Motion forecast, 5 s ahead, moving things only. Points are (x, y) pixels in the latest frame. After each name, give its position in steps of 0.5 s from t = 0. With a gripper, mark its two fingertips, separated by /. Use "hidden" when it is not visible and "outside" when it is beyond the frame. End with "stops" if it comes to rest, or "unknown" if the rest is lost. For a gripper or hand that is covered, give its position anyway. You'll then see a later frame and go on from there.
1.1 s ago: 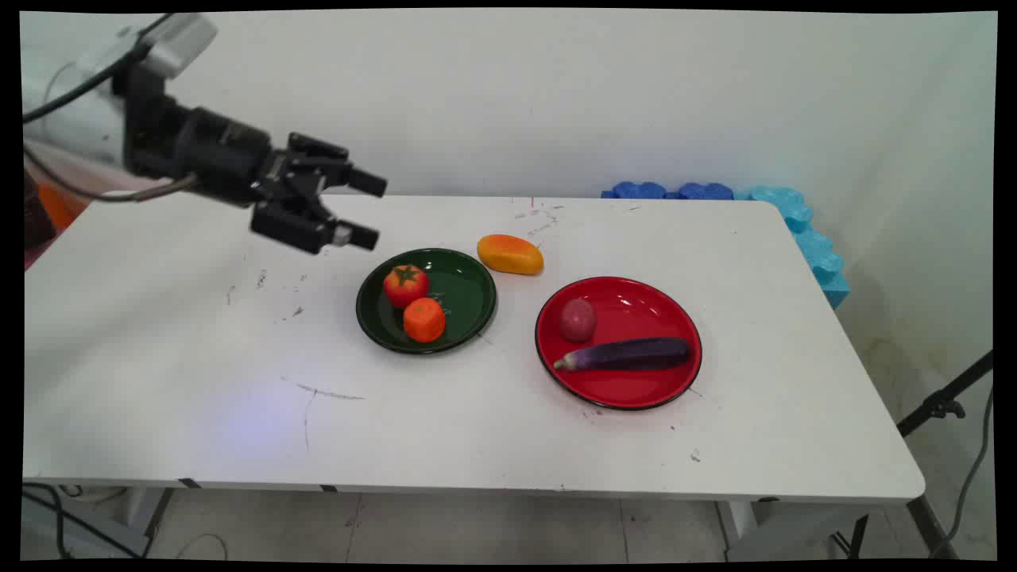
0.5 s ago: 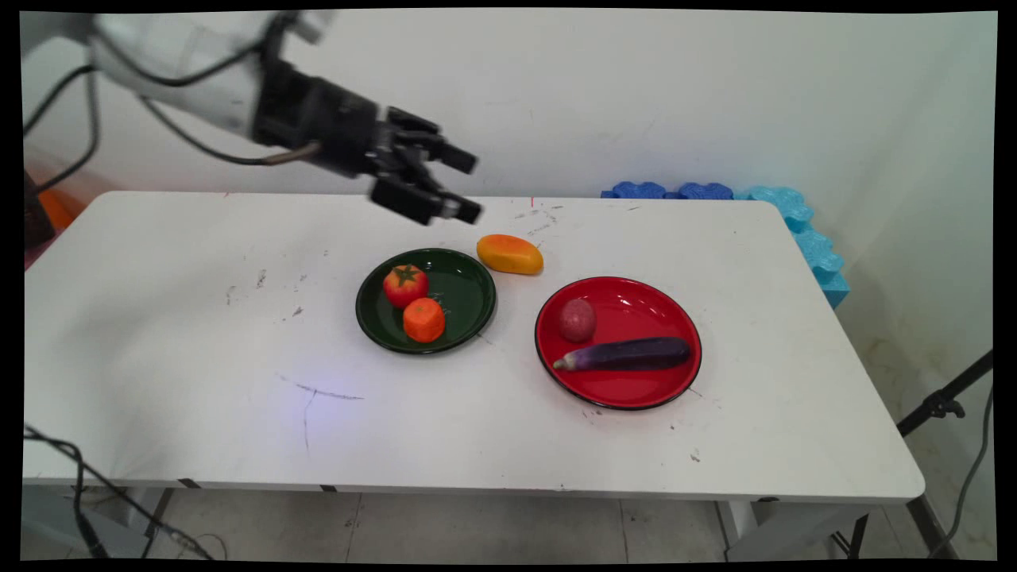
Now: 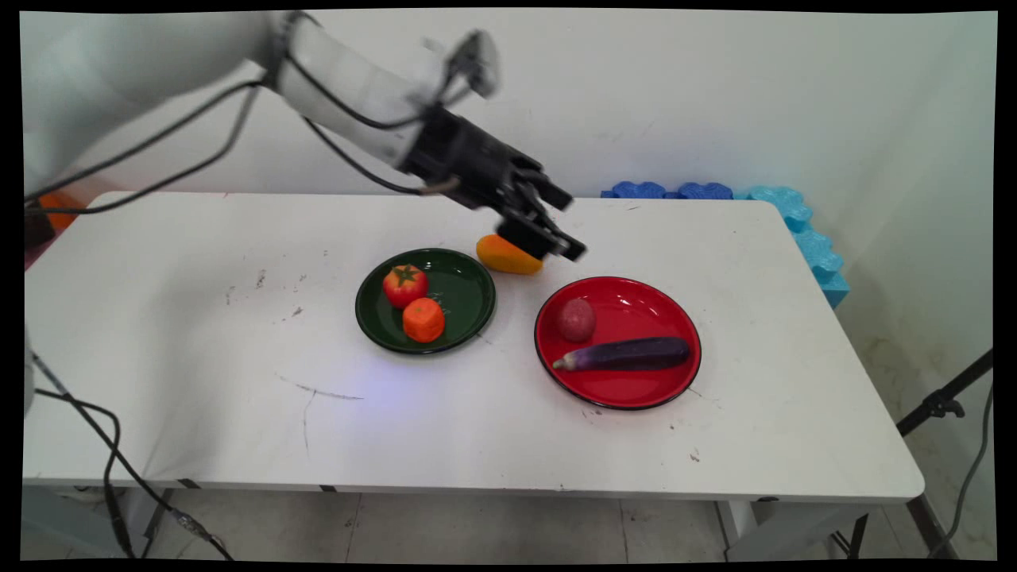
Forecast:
purple eggplant: (628, 354) (628, 354) (628, 354) (628, 354) (628, 354) (627, 354) (622, 344) (603, 329) (561, 330) (515, 358) (493, 380)
black robot gripper: (582, 251)/(570, 202) (628, 299)/(614, 248) (648, 346)/(636, 294) (653, 374)/(642, 321) (656, 382)/(646, 333) (656, 372)/(648, 338) (650, 352)/(645, 327) (632, 336)/(629, 312) (590, 339)/(590, 314) (540, 368)/(545, 342) (515, 391)/(522, 364)

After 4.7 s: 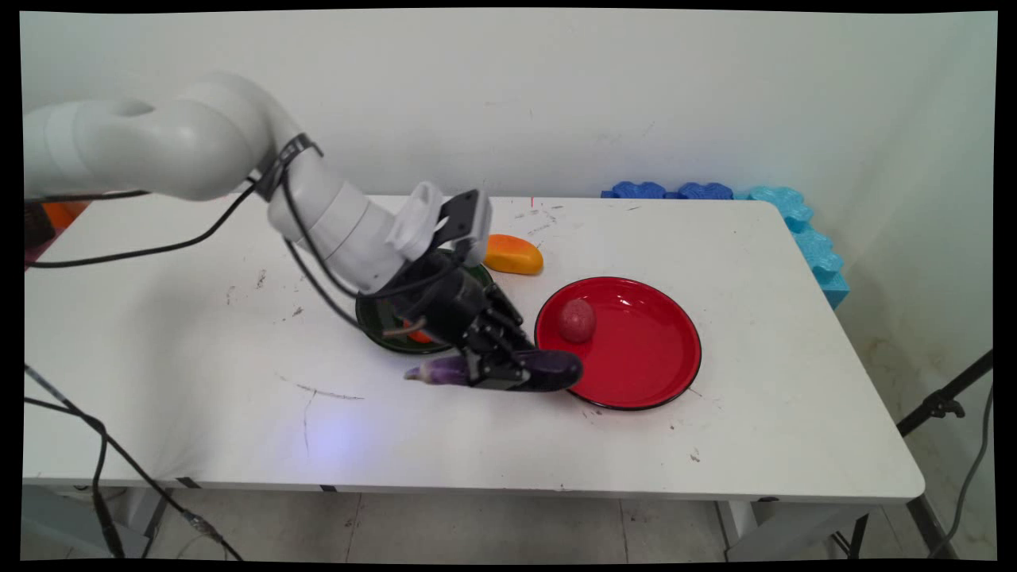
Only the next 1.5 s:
purple eggplant: (499, 370) (489, 384) (480, 399) (474, 408)
black robot gripper: (523, 381)/(529, 354) (511, 396)/(518, 369) (499, 411)/(508, 384) (491, 421)/(501, 394)

